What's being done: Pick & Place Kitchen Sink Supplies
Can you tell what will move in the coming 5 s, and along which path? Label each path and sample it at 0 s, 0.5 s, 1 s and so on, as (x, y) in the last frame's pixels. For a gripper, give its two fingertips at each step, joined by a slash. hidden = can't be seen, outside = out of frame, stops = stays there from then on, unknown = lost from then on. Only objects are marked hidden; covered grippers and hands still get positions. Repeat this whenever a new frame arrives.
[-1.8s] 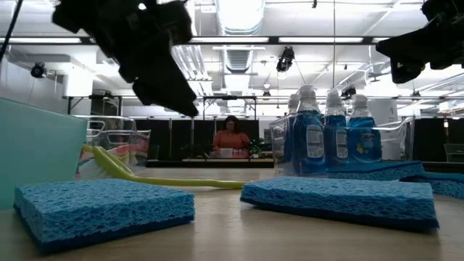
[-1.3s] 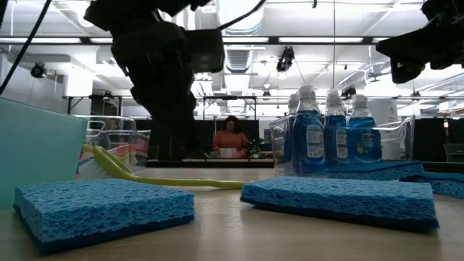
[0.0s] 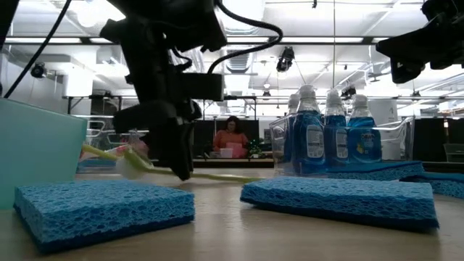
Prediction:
yellow-green dish brush: (183, 169) (162, 100) (128, 76) (103, 103) (109, 139) (110, 153) stops
blue sponge: (104, 212) (104, 212) (104, 212) (104, 212) (104, 212) (104, 212) (104, 212) (104, 212) (106, 211) (108, 210) (118, 206)
robot's left gripper: (190, 173)/(188, 175) (174, 97)/(173, 100) (129, 57)/(132, 59) (97, 106)/(100, 106) (103, 114)/(108, 115) (150, 86)/(153, 83) (180, 60)/(177, 52) (184, 90)/(166, 69) (168, 154)/(143, 142) (162, 185)/(135, 181) (164, 185)/(147, 184)

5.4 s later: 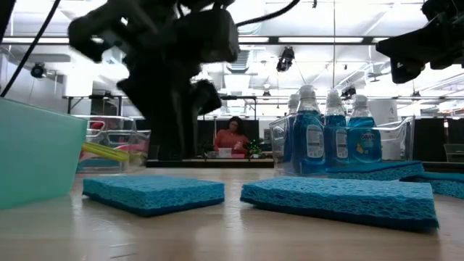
blue sponge: (153, 194) (153, 194) (153, 194) (166, 188) (169, 162) (134, 56) hidden hidden hidden hidden hidden
robot's left gripper: (189, 156)/(180, 154) (183, 147)/(173, 145) (183, 178)/(162, 177) (177, 192)/(168, 194) (194, 155)/(194, 155) (146, 64)/(146, 64) (35, 59)/(35, 59) outside outside outside outside

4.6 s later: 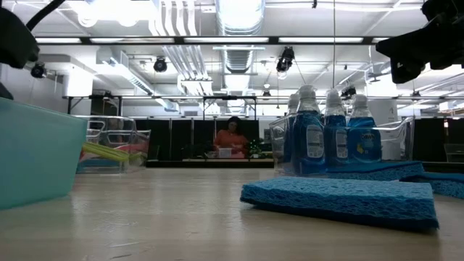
blue sponge: (341, 202) (341, 202) (341, 202) (341, 202) (341, 202) (341, 202) (341, 202) (341, 202) (339, 193) (284, 158) (172, 62)
robot's left gripper: outside outside outside outside (106, 21)/outside (210, 34)/(198, 6) (272, 73)/(265, 59) (302, 156)/(297, 156) (289, 197)/(285, 199) (254, 163)/(254, 163) (159, 69)/(159, 69)

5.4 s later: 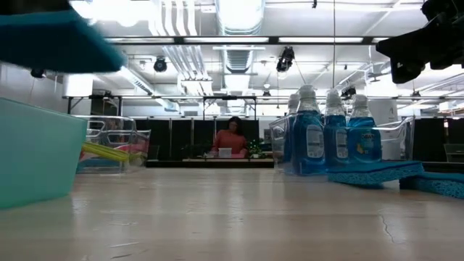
robot's left gripper: (42, 54)/(42, 54) outside outside outside outside (29, 50)/(18, 41) outside outside outside outside outside
robot's right gripper: (377, 47)/(377, 47) (377, 47)/(377, 47) (377, 47)/(377, 47) (377, 47)/(377, 47) (377, 47)/(377, 47) (377, 47)/(377, 47) (377, 47)/(377, 47) (375, 12)/(375, 12) (362, 11)/(362, 13) (370, 48)/(376, 60) (379, 111)/(387, 116)

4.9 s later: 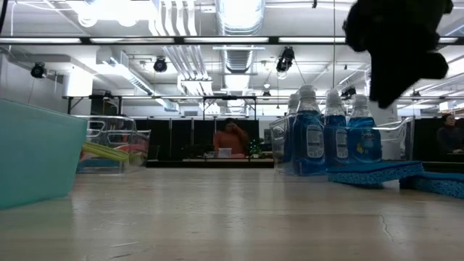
blue sponge: (375, 173) (375, 173) (373, 173) (357, 178) (319, 121) (281, 65) (243, 8) hidden hidden hidden (216, 1)
blue sponge: (436, 185) (436, 185) (436, 185) (436, 160) (435, 160) stops
robot's right gripper: (371, 96)/(379, 102) (373, 139)/(384, 145) (371, 164)/(383, 171) (362, 175)/(363, 176) (322, 133)/(322, 133) (267, 63)/(267, 63) (259, 1)/(259, 1) outside outside outside outside

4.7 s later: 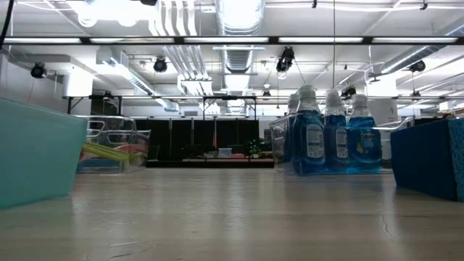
blue sponge: hidden (216, 1) (47, 14) hidden hidden hidden hidden hidden hidden hidden hidden

